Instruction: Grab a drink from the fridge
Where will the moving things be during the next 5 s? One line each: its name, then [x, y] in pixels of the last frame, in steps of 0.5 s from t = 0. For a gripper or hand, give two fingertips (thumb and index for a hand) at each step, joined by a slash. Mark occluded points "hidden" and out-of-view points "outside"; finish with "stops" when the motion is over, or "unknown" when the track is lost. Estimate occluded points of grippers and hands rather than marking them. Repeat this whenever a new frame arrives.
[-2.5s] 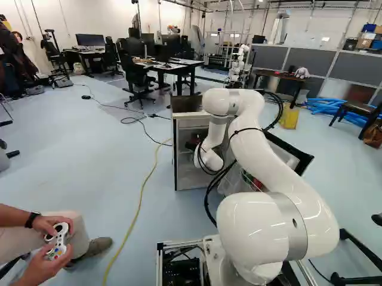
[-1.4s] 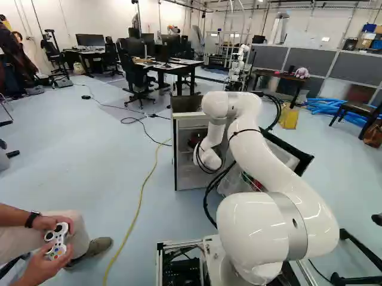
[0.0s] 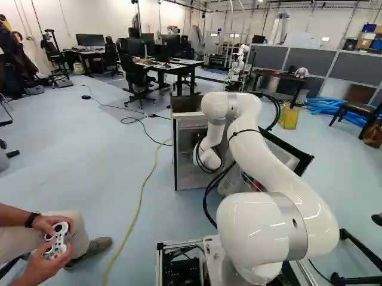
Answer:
hand on the left: [53, 242]/[70, 244] [54, 241]/[70, 243] [54, 240]/[70, 243] [52, 243]/[70, 243] [52, 242]/[70, 243] [52, 242]/[70, 243] [54, 241]/[70, 243] [53, 242]/[70, 243] [53, 251]/[70, 244] stops
hand on the right: [54, 234]/[72, 231] [53, 234]/[71, 230] [53, 235]/[71, 230] [54, 232]/[71, 230] [60, 228]/[71, 230] [58, 229]/[72, 230] [55, 234]/[72, 230] [54, 234]/[72, 230] [53, 234]/[72, 231] stops

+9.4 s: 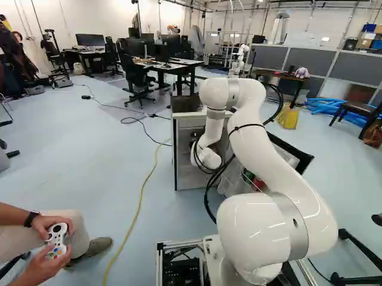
red soda can: hidden hidden hidden hidden hidden [197, 141] [198, 138] [199, 135] [200, 131] [201, 128] [201, 126]
hand on the left: [52, 245]/[69, 246] [40, 250]/[59, 250] [15, 261]/[30, 256] [0, 268]/[13, 259] outside outside outside outside outside outside outside
hand on the right: [46, 238]/[71, 231] [35, 240]/[61, 235] [13, 236]/[38, 236] [0, 234]/[18, 239] [0, 235]/[9, 242] outside outside outside outside outside outside
robot's right gripper: [191, 142]/[197, 142] [191, 143]/[197, 143] [191, 146]/[197, 145] [191, 146]/[198, 145] [192, 141]/[199, 141] [192, 137]/[199, 136] [193, 134]/[200, 134] [194, 132]/[202, 131] [195, 127]/[202, 126] [195, 123]/[203, 123] [195, 120]/[203, 120]

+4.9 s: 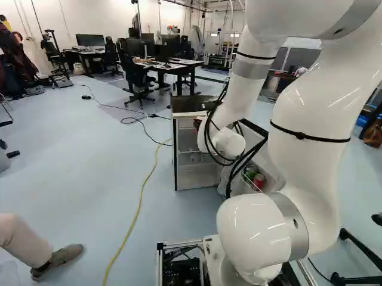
robot's right gripper: [195, 121]/[203, 120] [196, 117]/[204, 117] [198, 113]/[206, 113] [199, 110]/[207, 109] [201, 106]/[209, 105] [202, 103]/[210, 102] [202, 101]/[210, 101] [202, 99]/[210, 99] stops

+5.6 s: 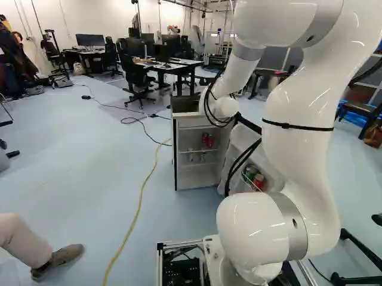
robot's right gripper: [195, 101]/[215, 101] [195, 103]/[216, 103] [199, 101]/[221, 100] [208, 102]/[231, 103] [219, 105]/[242, 108] [229, 106]/[253, 111] [238, 108]/[262, 116] [245, 110]/[270, 119] [252, 112]/[278, 122] [259, 118]/[285, 129] [266, 120]/[293, 132]

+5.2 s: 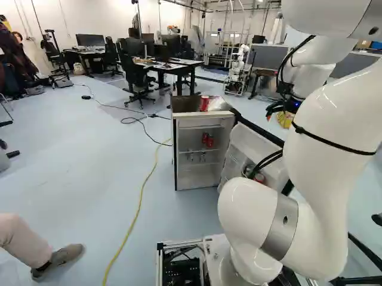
robot's right gripper: [269, 121]/[295, 133] [274, 124]/[301, 136] [279, 127]/[305, 140] [277, 133]/[302, 146] [275, 137]/[300, 150] [275, 137]/[300, 151] [274, 139]/[299, 153] [272, 142]/[298, 157] [272, 143]/[299, 158] [272, 145]/[298, 160] [269, 147]/[296, 162]

